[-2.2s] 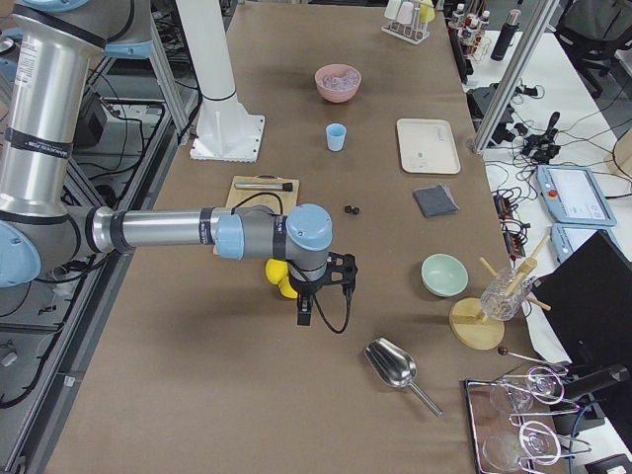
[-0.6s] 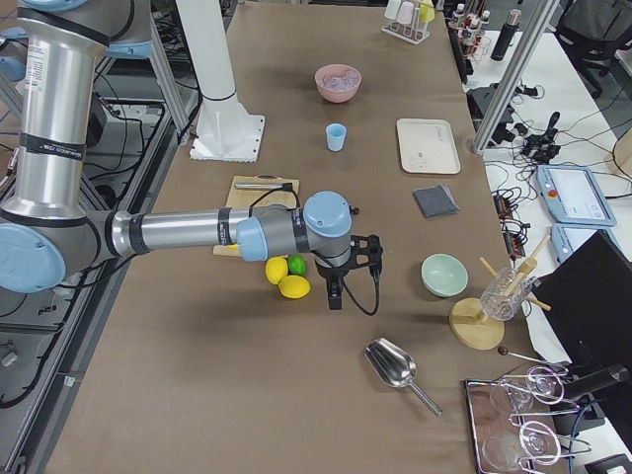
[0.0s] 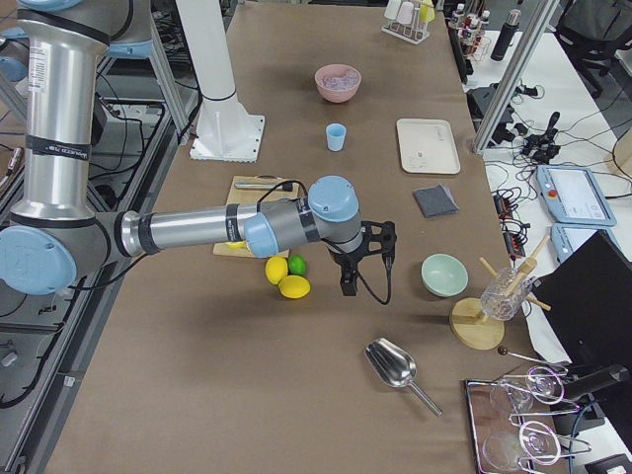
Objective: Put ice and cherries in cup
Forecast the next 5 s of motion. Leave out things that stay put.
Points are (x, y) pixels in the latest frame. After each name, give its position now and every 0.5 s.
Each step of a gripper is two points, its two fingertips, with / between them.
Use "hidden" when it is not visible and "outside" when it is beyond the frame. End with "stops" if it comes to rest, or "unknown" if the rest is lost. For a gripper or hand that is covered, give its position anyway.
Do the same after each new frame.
robot's left gripper: outside outside outside outside (362, 9)/(354, 14) (353, 34)/(345, 41) (342, 60)/(335, 68) (331, 71)/(326, 79) (326, 77)/(322, 84) stops
robot's right gripper: (355, 257)/(353, 291) (367, 249)/(367, 284) (362, 253)/(368, 288) (358, 254)/(363, 289) stops

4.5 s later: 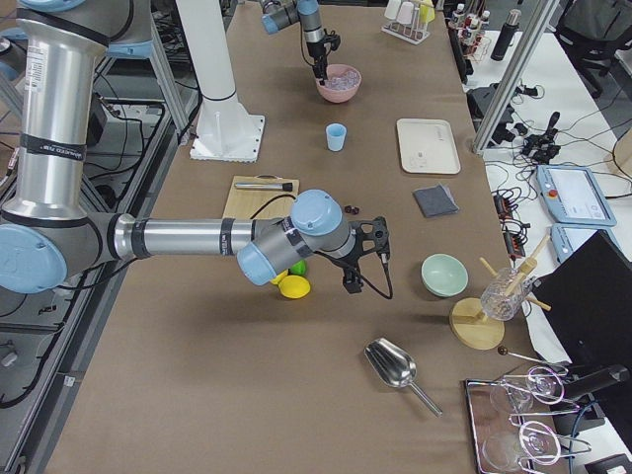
clear ice cube: (327, 82) (326, 83) (324, 85) (323, 86) (328, 87) (333, 87) (337, 91) (336, 103) (336, 116) hidden hidden
robot's left gripper: (326, 81)/(323, 86) (326, 82)/(322, 87) (324, 84)/(321, 89) (322, 86)/(320, 90) (323, 86)/(321, 88) (331, 80)/(329, 82) (339, 95)/(338, 96) (339, 113)/(339, 115) (338, 121)/(338, 122) (337, 120)/(337, 122) (333, 112)/(333, 116)

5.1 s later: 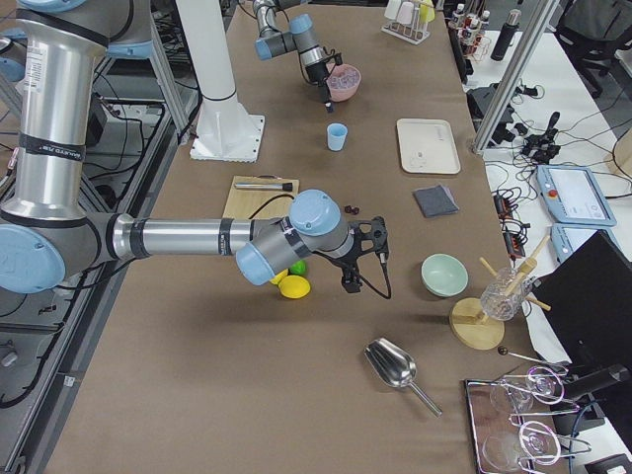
robot's left gripper: (332, 109)/(331, 112) (331, 82)/(328, 88) (338, 66)/(331, 74) (339, 67)/(331, 77) (340, 71)/(332, 81) (337, 74)/(328, 84) (334, 77)/(325, 86) (335, 81)/(326, 91) (335, 83)/(327, 92) stops

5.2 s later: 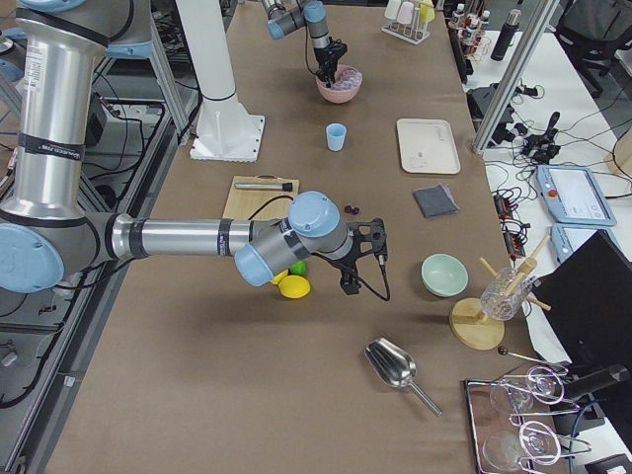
clear ice cube: (331, 86) (332, 84) (334, 83) (335, 89) (335, 103) (335, 117) (335, 124) hidden hidden hidden hidden
robot's left gripper: (333, 85)/(329, 89) (333, 81)/(329, 85) (334, 79)/(331, 82) (339, 93)/(338, 96) (341, 108)/(340, 110) (339, 120)/(338, 122) (336, 124)/(336, 126) (337, 123)/(336, 126) (335, 115)/(334, 118) (344, 93)/(341, 96) (359, 80)/(355, 84)

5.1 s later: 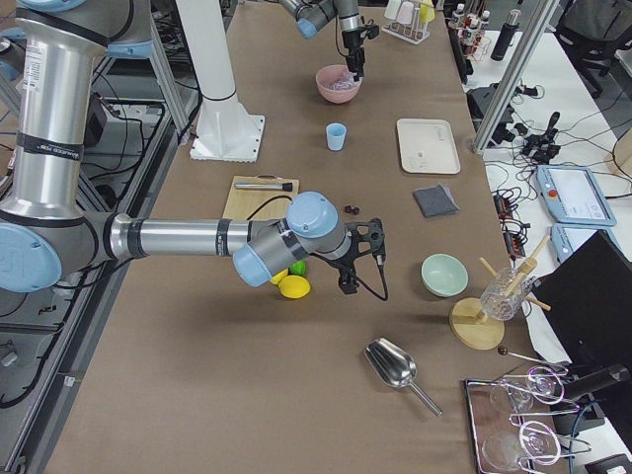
robot's left gripper: (362, 78)/(357, 83) (367, 64)/(362, 68) (367, 65)/(363, 70) (364, 72)/(360, 77) (363, 72)/(359, 78) (361, 74)/(358, 79) (360, 72)/(356, 78) (352, 73)/(347, 80) (340, 80)/(335, 86) (334, 86)/(328, 92) (331, 89)/(325, 96)

